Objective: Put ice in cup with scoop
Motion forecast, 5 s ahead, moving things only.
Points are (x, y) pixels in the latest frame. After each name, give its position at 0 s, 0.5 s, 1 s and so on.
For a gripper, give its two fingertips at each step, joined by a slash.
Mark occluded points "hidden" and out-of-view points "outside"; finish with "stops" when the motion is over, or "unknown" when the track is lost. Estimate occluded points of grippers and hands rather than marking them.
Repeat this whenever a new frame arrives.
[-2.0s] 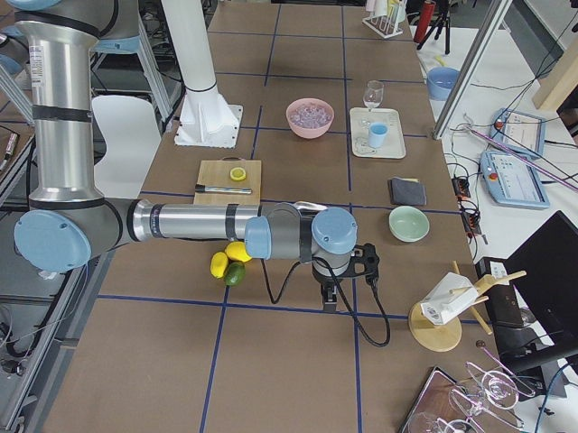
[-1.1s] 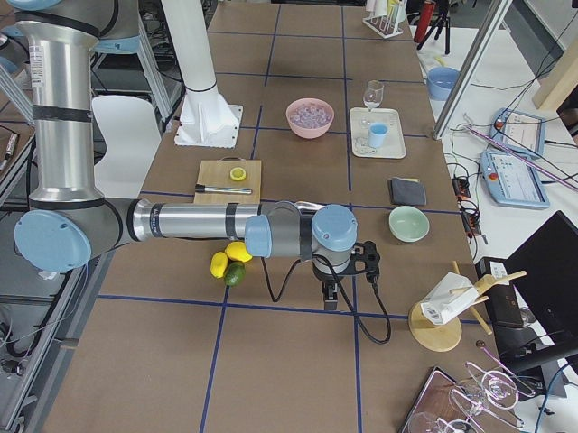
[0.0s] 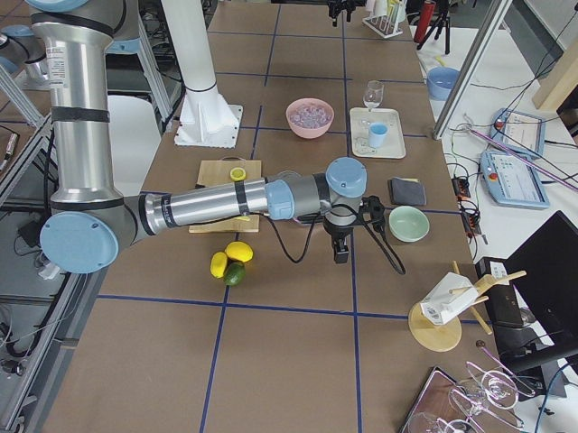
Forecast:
metal scoop: (305, 213) (305, 213) (305, 213) (305, 213) (305, 213) (305, 213) (305, 212) (314, 195) (323, 178) (331, 161) (339, 143)
robot's left gripper: (347, 23)/(335, 27) (346, 32)/(331, 35) (344, 37)/(328, 39) (340, 43)/(322, 43) (337, 46)/(320, 46) (336, 48)/(319, 48) (336, 48)/(319, 48) (336, 48)/(318, 48) (336, 48)/(318, 48) (335, 50)/(317, 50) (333, 54)/(315, 53)
robot's right gripper: (332, 229)/(338, 258) (323, 192)/(324, 217) (306, 190)/(306, 213) (288, 196)/(289, 217) (278, 201)/(280, 220) (277, 207)/(279, 224) (278, 214)/(278, 220) (282, 205)/(282, 209) (296, 182)/(297, 187) (310, 158)/(310, 163) (316, 156)/(319, 160)

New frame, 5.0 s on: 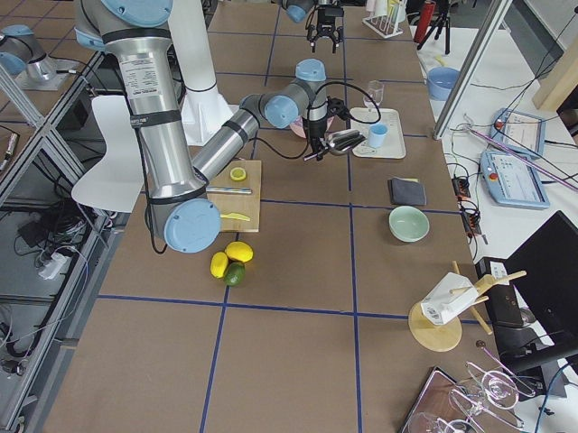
metal scoop: (340, 143) (331, 134) (322, 125) (314, 117) (312, 115) (311, 114) (310, 114) stops
robot's left gripper: (333, 54)/(315, 53) (327, 67)/(308, 66) (321, 84)/(302, 83) (316, 100)/(297, 98) (316, 104)/(297, 103) stops
robot's right gripper: (316, 156)/(319, 160) (310, 158)/(314, 160) (305, 143)/(310, 145) (303, 134)/(309, 135) (303, 132)/(308, 132) (303, 128)/(309, 129) (305, 118)/(311, 118) (307, 117)/(313, 117) (303, 119)/(309, 120) (302, 123)/(307, 124) (304, 124)/(309, 124)

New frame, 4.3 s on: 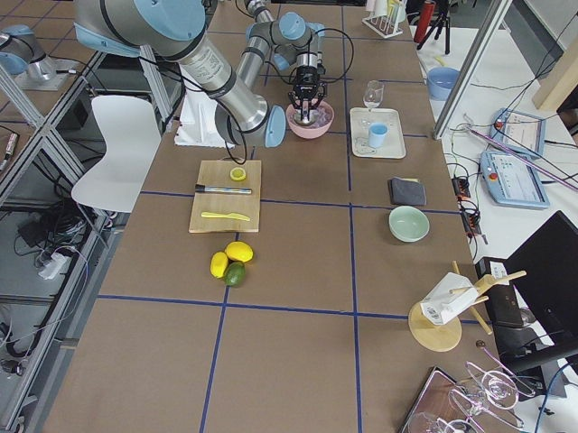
robot's right gripper: (302, 121)/(307, 121) (303, 125)/(309, 125) (305, 124)/(311, 124) (307, 124)/(313, 124) (307, 124)/(312, 124) (306, 123)/(311, 123) (307, 125)/(312, 125) (309, 128)/(314, 127) (310, 135)/(315, 134) (312, 138)/(317, 137) (312, 141)/(317, 140)

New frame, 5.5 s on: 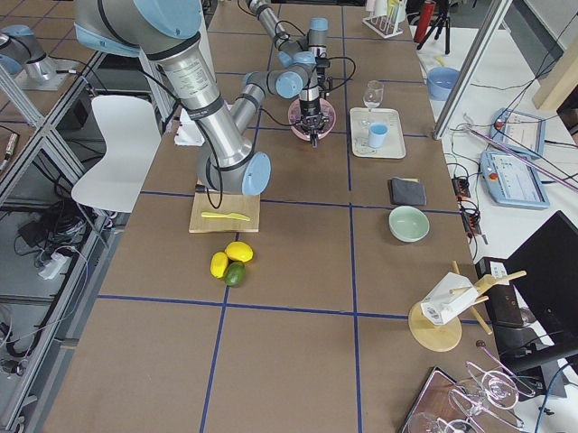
metal scoop: (311, 122) (316, 118) (324, 115) (341, 115) (358, 114) (369, 116) (374, 123) (370, 123) (367, 124) (364, 124) (362, 122)
robot's left gripper: (325, 102)/(306, 101) (325, 101)/(306, 101) (327, 99)/(309, 99) (337, 82)/(319, 84) (354, 51)/(338, 57) (357, 21)/(344, 28) outside/(347, 5) outside/(347, 1) stops
robot's right gripper: (312, 143)/(317, 142) (316, 139)/(321, 139) (322, 129)/(328, 129) (338, 123)/(343, 124) (345, 131)/(350, 132) (350, 140)/(355, 143) (351, 140)/(356, 143) (347, 136)/(351, 139) (345, 129)/(349, 132) (343, 127)/(347, 129) (342, 125)/(346, 127)

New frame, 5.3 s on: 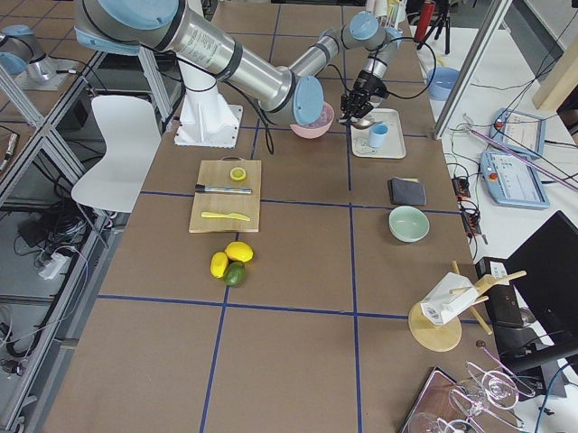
metal scoop: (361, 123) (360, 124) (359, 124) (359, 124) (361, 122) (363, 120) (361, 138) (352, 164) (333, 191) (318, 205) (306, 213)
robot's right gripper: (342, 125)/(346, 127) (340, 127)/(344, 129) (341, 127)/(345, 129) (340, 125)/(345, 126) (341, 121)/(346, 123) (342, 122)/(347, 123) (336, 142)/(340, 145) (322, 172)/(323, 175) (300, 196)/(300, 199) (288, 211)/(287, 215) (276, 216)/(276, 220)

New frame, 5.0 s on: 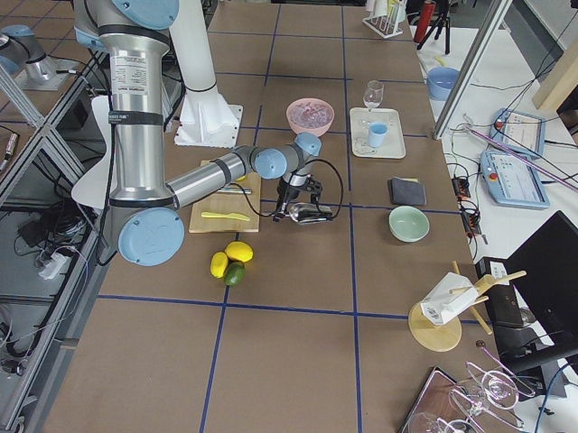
robot's left gripper: outside/(337, 3) outside/(336, 4) outside/(336, 4) outside/(337, 4) outside/(337, 3) outside/(335, 2) outside outside stops
robot's right gripper: (276, 216)/(275, 220) (272, 218)/(271, 222) (270, 222)/(270, 228) (280, 213)/(278, 231) (305, 196)/(302, 217) (316, 210)/(319, 235) (316, 247)/(320, 277) (317, 249)/(321, 280) (316, 262)/(319, 294) (321, 280)/(324, 312) (324, 279)/(326, 311)

